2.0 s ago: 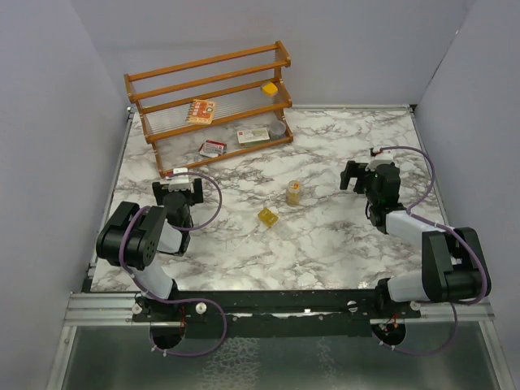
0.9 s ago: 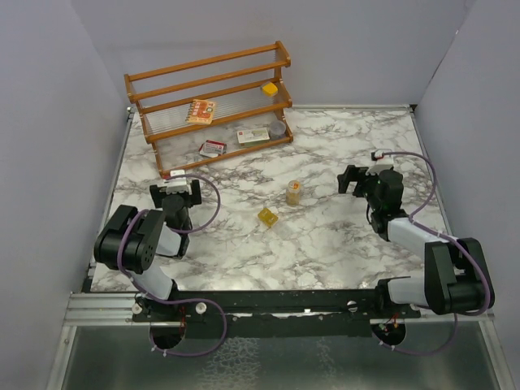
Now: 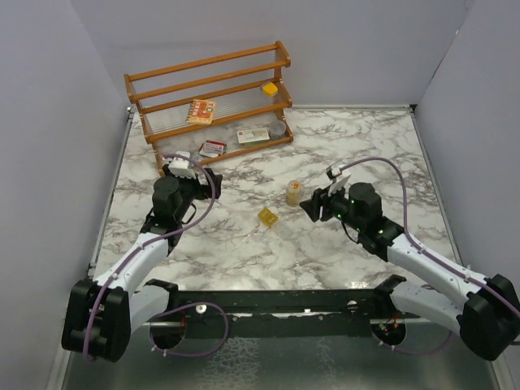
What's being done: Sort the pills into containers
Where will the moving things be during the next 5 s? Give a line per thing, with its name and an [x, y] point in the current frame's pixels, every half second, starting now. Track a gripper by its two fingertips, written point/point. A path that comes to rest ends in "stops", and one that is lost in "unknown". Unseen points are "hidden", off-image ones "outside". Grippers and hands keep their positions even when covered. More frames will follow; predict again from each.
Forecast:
yellow and clear pill organizer: [275, 223] [275, 223] [275, 223] [275, 223] [275, 223] [275, 223] [274, 220] [274, 213] [276, 206] [275, 208] [275, 210]
robot's left gripper: [195, 172]/[221, 175] [225, 199]/[248, 207] [228, 201]/[250, 210] [229, 202]/[251, 210] [230, 203]/[252, 211] [230, 204]/[252, 212] [234, 201]/[255, 210] [237, 195]/[256, 206] [245, 189]/[262, 200] [251, 188]/[266, 198] [257, 195]/[269, 201]
robot's right gripper: [302, 201]/[313, 195] [285, 233]/[299, 223] [279, 234]/[295, 224] [279, 235]/[294, 225] [279, 237]/[293, 227] [281, 235]/[290, 228] [279, 233]/[289, 227] [279, 224]/[289, 217] stops

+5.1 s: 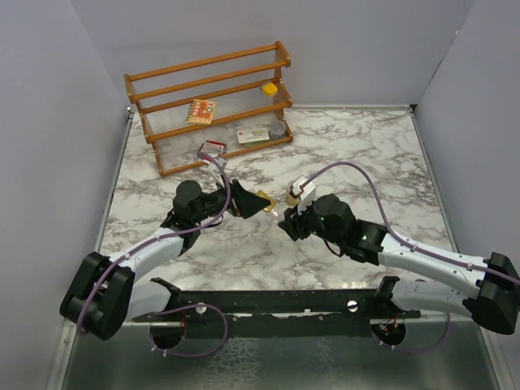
yellow and clear pill organizer: [275, 210] [274, 210] [275, 208] [276, 206] [277, 205] [277, 204] [278, 203] [278, 202] [279, 200] [280, 198] [278, 203]
robot's left gripper: [258, 195]/[270, 201] [262, 197]/[270, 201] [263, 197]/[269, 200] [264, 198]/[269, 200] [266, 196]/[270, 198] [267, 195]/[270, 197] [268, 195]/[270, 196] [268, 191]/[270, 193] [269, 190]/[270, 192] [269, 190]/[270, 192] [268, 195]/[269, 197]
robot's right gripper: [280, 222]/[289, 213] [278, 221]/[287, 212] [279, 221]/[288, 211] [281, 219]/[290, 210] [281, 218]/[290, 209] [281, 218]/[290, 209] [281, 218]/[290, 208] [284, 213]/[293, 203] [288, 210]/[298, 201] [290, 209]/[300, 199] [298, 198]/[314, 187]

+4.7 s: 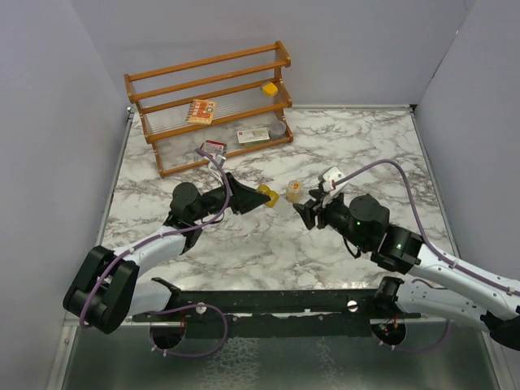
robot's left gripper: [268, 194]/[270, 196] [268, 195]/[269, 197] [268, 196]/[270, 197] [267, 195]/[269, 195] [265, 191]/[266, 192] [265, 192]/[266, 192] [263, 191]/[265, 191] [263, 191]/[264, 192] [263, 192]/[264, 193] [250, 193]/[258, 200] [231, 191]/[247, 197]
robot's right gripper: [294, 203]/[309, 191] [298, 198]/[311, 189] [288, 209]/[303, 195] [284, 213]/[297, 198] [285, 213]/[298, 199] [289, 207]/[301, 196] [288, 202]/[297, 193] [289, 197]/[297, 190] [287, 198]/[289, 196] [286, 201]/[287, 200] [275, 217]/[277, 216]

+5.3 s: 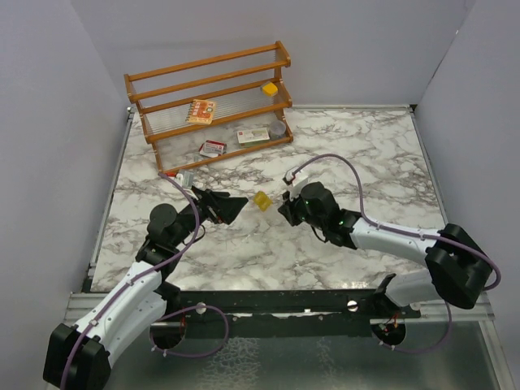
yellow and clear pill organizer: [271, 207] [267, 206] [263, 202] stops
clear pill bottle: [293, 193] hidden hidden hidden hidden [293, 193] [293, 193] [293, 193] [293, 193] [294, 192] [292, 180]
robot's right gripper: [280, 208]/[281, 207] [275, 206]/[276, 206] [269, 202]/[271, 201] [264, 204]/[274, 198] [255, 187]/[277, 173] [271, 161]/[299, 151] [286, 177]/[315, 169] [285, 187]/[311, 180] [286, 191]/[306, 185] [289, 189]/[301, 185] [293, 173]/[306, 169]

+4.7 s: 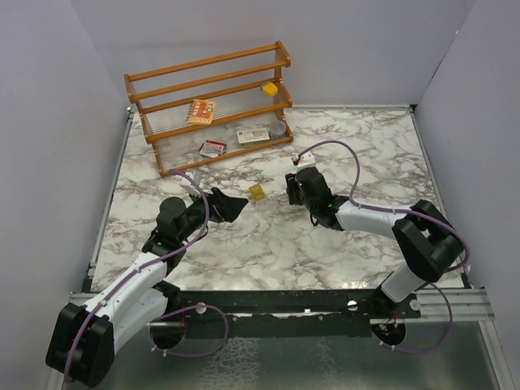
clear pill bottle: [294, 192] [291, 172] [282, 182] [276, 195] [270, 202] [267, 204] [266, 204] [265, 204] [264, 204] [263, 203] [259, 197]
robot's left gripper: [229, 196]/[247, 199] [229, 194]/[246, 200] [249, 198]/[260, 214] [266, 207]/[272, 222] [268, 206]/[273, 223] [268, 207]/[273, 223] [268, 208]/[272, 221] [269, 209]/[272, 222] [267, 209]/[271, 221] [267, 208]/[271, 221] [261, 200]/[267, 213]
robot's right gripper: [290, 188]/[302, 185] [290, 165]/[303, 160] [280, 184]/[290, 175] [274, 199]/[280, 189] [270, 209]/[274, 198] [266, 210]/[269, 200] [265, 209]/[268, 199] [264, 209]/[267, 199] [264, 209]/[267, 199] [262, 214]/[269, 194] [279, 202]/[292, 180]

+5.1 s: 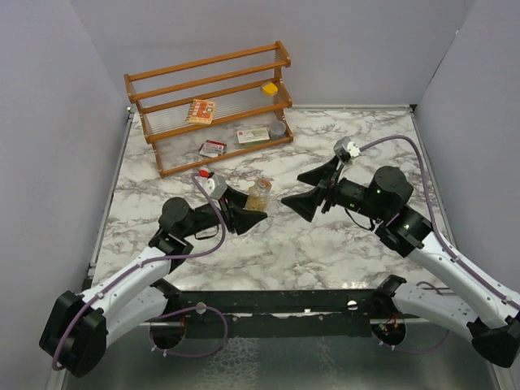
clear pill bottle: [258, 196] [254, 194] [253, 195] [253, 197] [253, 197] [261, 202] [264, 211] [266, 208] [260, 192] [257, 188] [256, 188]
robot's left gripper: [260, 200]/[267, 212] [255, 197]/[263, 209] [255, 199]/[263, 211] [256, 200]/[264, 212] [256, 200]/[264, 212] [268, 206]/[272, 220] [274, 215]/[275, 232] [275, 210]/[276, 226] [263, 195]/[272, 207] stops
robot's right gripper: [283, 197]/[298, 176] [268, 188]/[280, 176] [260, 186]/[267, 174] [254, 187]/[259, 177] [252, 188]/[256, 181] [256, 197]/[257, 186] [262, 207]/[261, 194] [271, 207]/[277, 176] [262, 183]/[283, 159] [238, 194]/[261, 175] [247, 189]/[268, 172]

